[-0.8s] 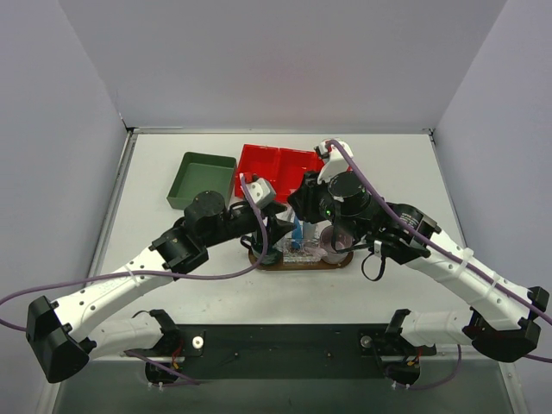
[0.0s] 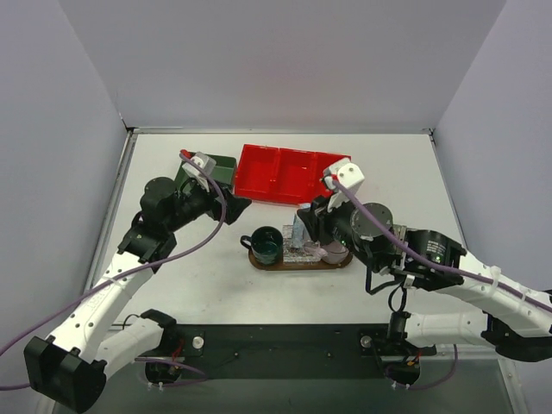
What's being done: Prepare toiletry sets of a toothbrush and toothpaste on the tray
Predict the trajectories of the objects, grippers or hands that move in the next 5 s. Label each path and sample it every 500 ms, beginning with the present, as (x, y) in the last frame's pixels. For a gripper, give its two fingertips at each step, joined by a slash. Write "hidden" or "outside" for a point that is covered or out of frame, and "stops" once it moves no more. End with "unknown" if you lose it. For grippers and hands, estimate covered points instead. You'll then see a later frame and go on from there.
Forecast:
pale blue toothbrush in clear wrapper: (298, 228) (281, 240) hidden hidden hidden hidden hidden hidden hidden (284, 245) (284, 245)
robot's left gripper: (230, 186)/(251, 199) (214, 191)/(238, 198) (213, 191)/(237, 197) (213, 191)/(237, 197) (213, 191)/(237, 197) (213, 191)/(237, 197) (213, 190)/(237, 197) (213, 190)/(237, 197) (212, 190)/(237, 197) (207, 188)/(233, 194) (188, 184)/(218, 187)
robot's right gripper: (300, 211)/(304, 209) (271, 233)/(275, 229) (269, 235)/(273, 231) (270, 240)/(274, 237) (270, 240)/(274, 237) (274, 239)/(278, 236) (276, 238)/(279, 235) (270, 243)/(284, 231) (266, 247)/(287, 228) (279, 225)/(304, 212) (345, 197)/(371, 203)

